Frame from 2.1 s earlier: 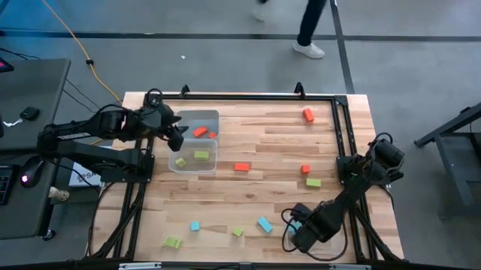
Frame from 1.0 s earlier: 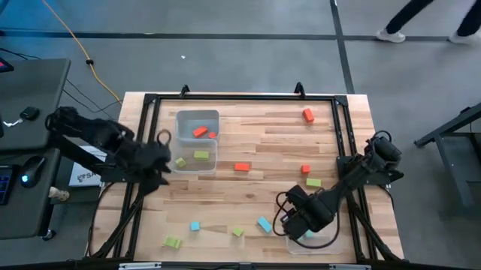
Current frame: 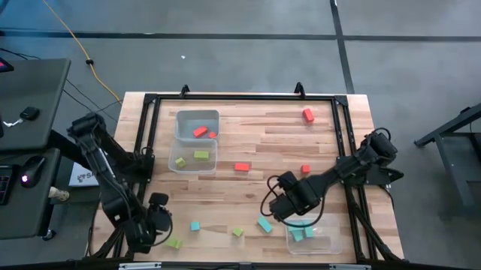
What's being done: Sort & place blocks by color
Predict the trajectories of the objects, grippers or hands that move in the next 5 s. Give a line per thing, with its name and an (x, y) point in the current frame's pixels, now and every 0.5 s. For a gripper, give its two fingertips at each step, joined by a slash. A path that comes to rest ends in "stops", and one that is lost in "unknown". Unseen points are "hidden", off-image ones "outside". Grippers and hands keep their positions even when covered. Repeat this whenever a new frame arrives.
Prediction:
long green block: (172, 242) (172, 242) (172, 242) (172, 242) (172, 242) (172, 242) (172, 242) (172, 242) hidden (202, 180) (204, 158)
robot's left gripper: (165, 223)/(162, 233) (167, 236)/(163, 246) (168, 237)/(165, 248) (169, 237)/(165, 247) (168, 239)/(165, 249) (171, 237)/(168, 247) (170, 238)/(168, 245) (169, 238)/(169, 238) (185, 219)/(184, 219) (200, 181)/(199, 181) (199, 156)/(199, 157)
robot's right gripper: (286, 199)/(296, 193) (286, 199)/(295, 193) (286, 199)/(295, 193) (284, 199)/(294, 193) (283, 199)/(292, 193) (283, 199)/(292, 193) (282, 199)/(292, 193) (282, 199)/(291, 194) (279, 196)/(288, 190) (275, 187)/(285, 183) (272, 174)/(282, 170)

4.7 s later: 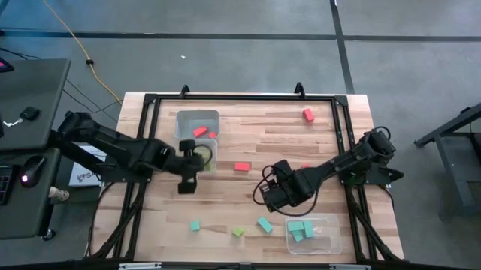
long green block: (205, 164) (204, 154) (201, 158) (199, 161) (197, 164) stops
robot's left gripper: (202, 167)/(202, 168) (198, 158)/(198, 158) (191, 163)/(191, 164) (192, 167)/(192, 167) (192, 167)/(193, 168) (192, 165)/(193, 169) (194, 164)/(195, 168) (197, 159)/(197, 163) (197, 148)/(198, 153) (192, 141)/(194, 146) (192, 141)/(194, 146)
robot's right gripper: (273, 182)/(283, 178) (272, 170)/(281, 166) (272, 160)/(280, 154) (271, 155)/(279, 149) (265, 153)/(272, 147) (263, 149)/(271, 144) (254, 159)/(259, 151) (248, 163)/(252, 153) (243, 170)/(245, 159) (245, 174)/(246, 163) (244, 173)/(246, 163)

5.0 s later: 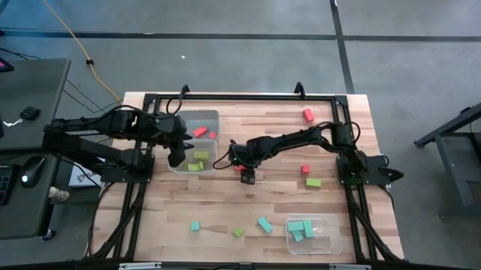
long red block: (241, 167) (238, 159) (235, 151) (231, 142) (228, 136) (225, 132) (224, 131) (223, 130) (209, 116) (201, 107) hidden
robot's left gripper: (192, 141)/(194, 146) (192, 141)/(194, 146) (192, 129)/(195, 132) (203, 123)/(206, 125) (211, 129)/(214, 131) (220, 131)/(223, 133) (223, 130)/(225, 132) (224, 130)/(224, 130) (210, 117)/(210, 117) (194, 112)/(194, 112) (195, 124)/(195, 124)
robot's right gripper: (244, 173)/(246, 163) (244, 170)/(245, 166) (242, 164)/(243, 160) (234, 147)/(236, 142) (228, 138)/(230, 133) (227, 137)/(229, 132) (226, 137)/(228, 132) (226, 137)/(229, 130) (226, 136)/(232, 124) stops

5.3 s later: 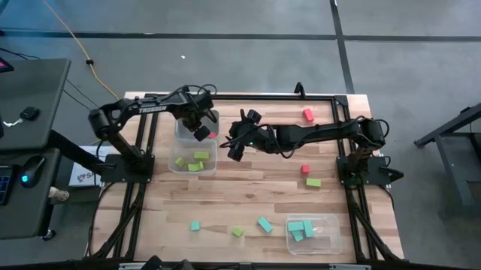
robot's left gripper: (193, 127)/(193, 127) (192, 126)/(193, 127) (191, 122)/(193, 125) (192, 111)/(195, 115) (193, 101)/(196, 104) (197, 108)/(199, 112) stops
robot's right gripper: (226, 136)/(232, 124) (226, 138)/(232, 126) (243, 141)/(250, 130) (258, 154)/(265, 143) (265, 157)/(272, 147) (285, 172)/(292, 162) (290, 178)/(296, 167) (293, 177)/(298, 166) (302, 172)/(305, 160) (308, 168)/(313, 157) (303, 151)/(313, 143)

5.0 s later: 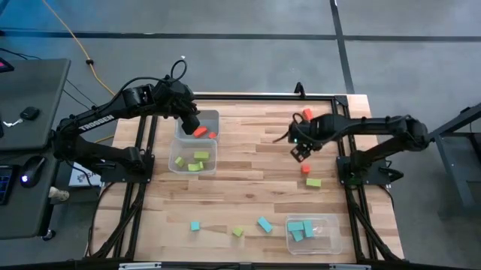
robot's left gripper: (197, 108)/(199, 111) (194, 102)/(197, 106) (198, 98)/(200, 102) (201, 93)/(203, 97) stops
robot's right gripper: (303, 151)/(313, 143) (300, 133)/(311, 129) (293, 108)/(304, 107) (299, 82)/(309, 80) (309, 70)/(320, 69) (307, 84)/(317, 82) (303, 107)/(313, 105) (304, 113)/(313, 110) (305, 113)/(314, 110) (303, 118)/(313, 115) (305, 119)/(315, 116)

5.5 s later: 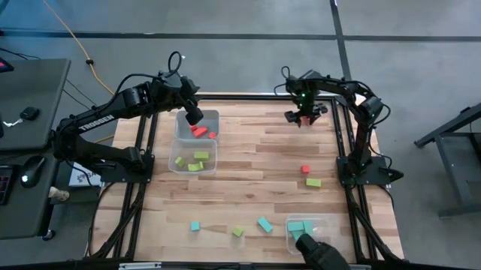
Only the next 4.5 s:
teal block: (295, 226) (295, 226) (296, 227) (297, 227) (299, 227) (301, 222) stops
teal block: (308, 229) (308, 229) (309, 230) (310, 230) (311, 229) (314, 225) stops
robot's right gripper: (301, 128)/(311, 125) (293, 120)/(303, 119) (293, 125)/(303, 124) (294, 129)/(304, 127) (294, 120)/(304, 117) (295, 112)/(305, 110) (300, 108)/(311, 106) (307, 110)/(318, 111) stops

